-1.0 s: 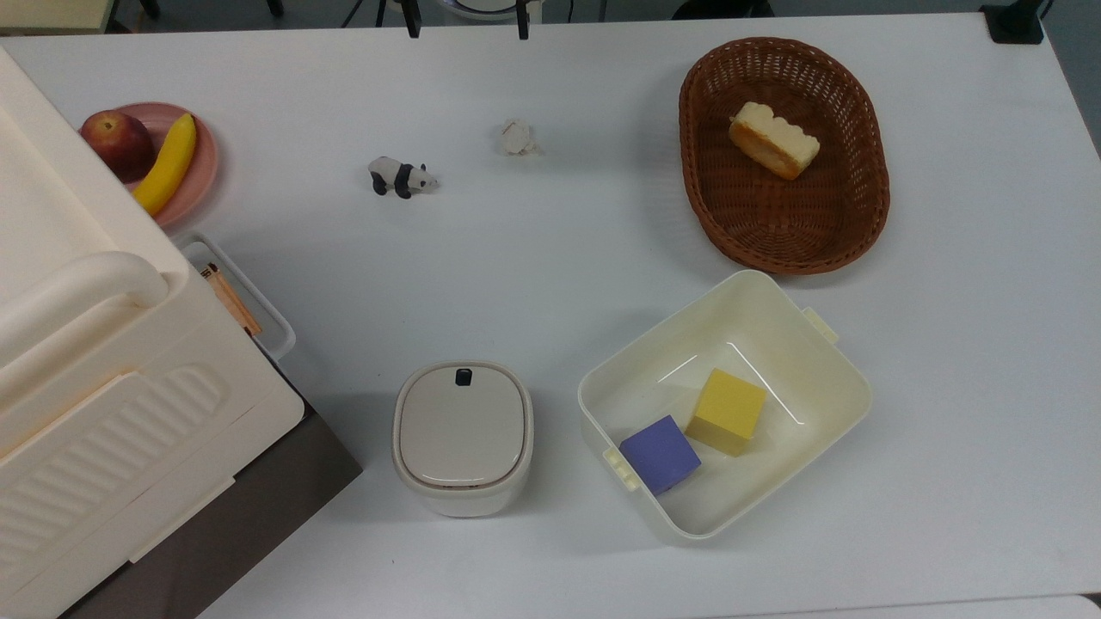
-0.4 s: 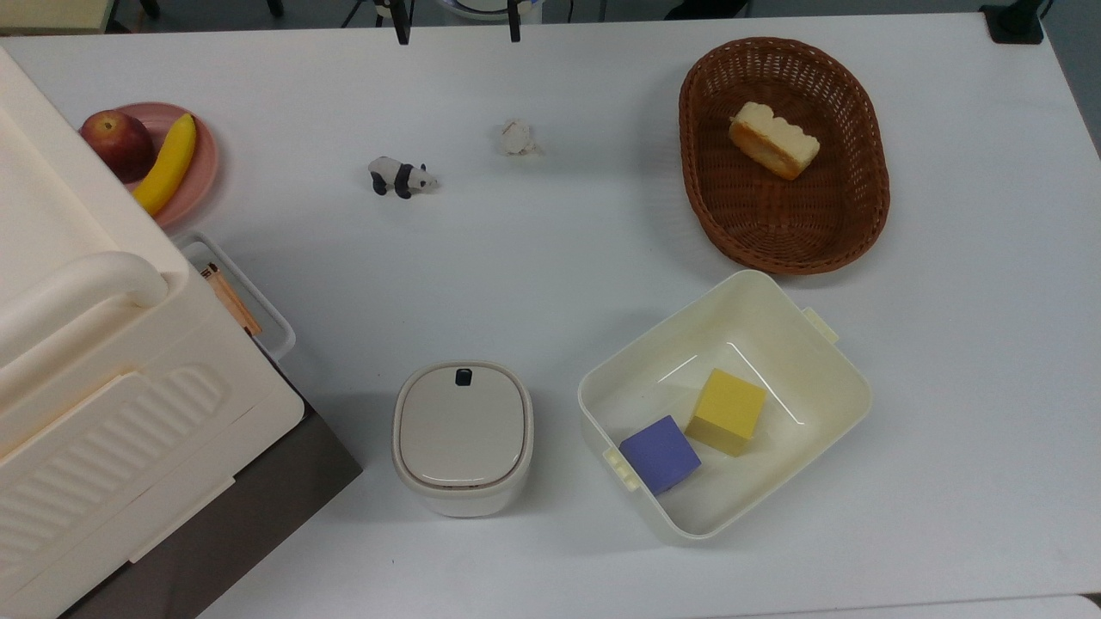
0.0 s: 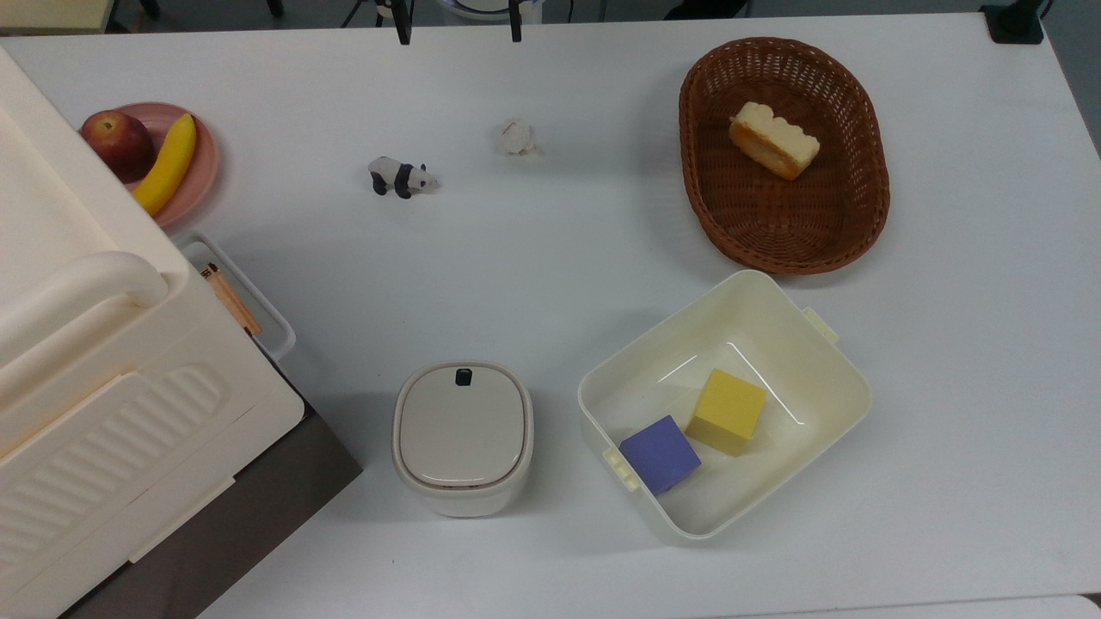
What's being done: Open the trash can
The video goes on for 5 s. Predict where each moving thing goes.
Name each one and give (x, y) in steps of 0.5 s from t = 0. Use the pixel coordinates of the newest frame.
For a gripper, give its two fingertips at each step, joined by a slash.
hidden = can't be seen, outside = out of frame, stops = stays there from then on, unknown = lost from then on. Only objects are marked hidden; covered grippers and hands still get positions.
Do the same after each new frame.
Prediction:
gripper: (413, 43)/(513, 41) (444, 63)/(486, 62) (468, 89)/(469, 89) (480, 232)/(481, 232) (470, 304)/(471, 304) (465, 352)/(466, 352) (460, 388)/(460, 388) (464, 389)/(464, 389) stops

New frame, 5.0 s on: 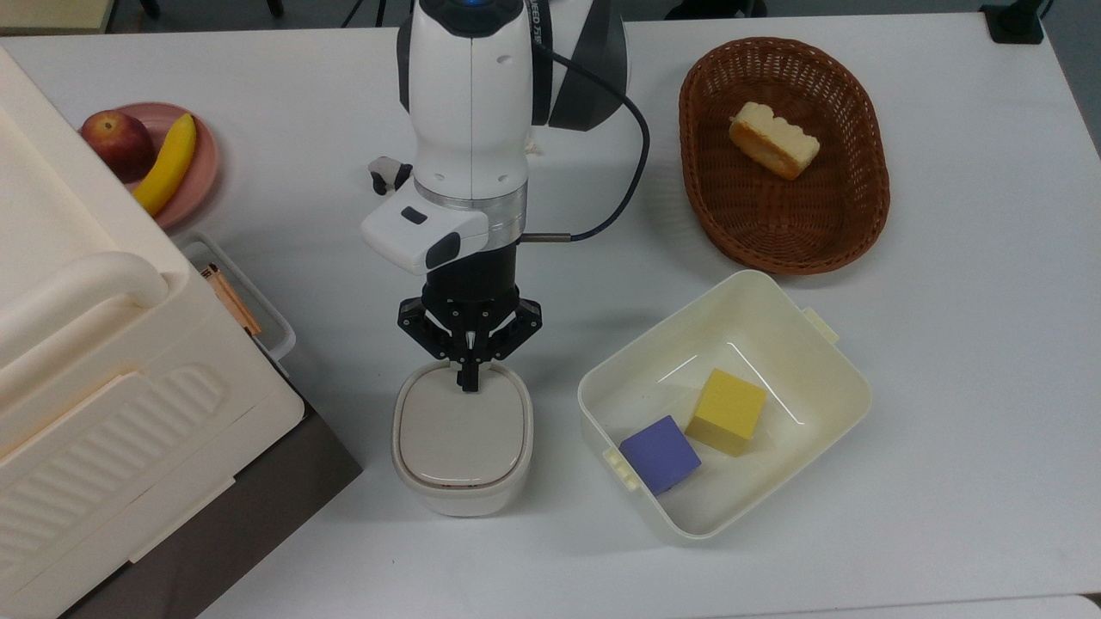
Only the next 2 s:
small white trash can: (463, 438) (445, 426) stops
gripper: (472, 389)/(473, 389) (485, 298)/(486, 298) (487, 182)/(489, 182) (461, 162)/(528, 160) (414, 91)/(507, 90)

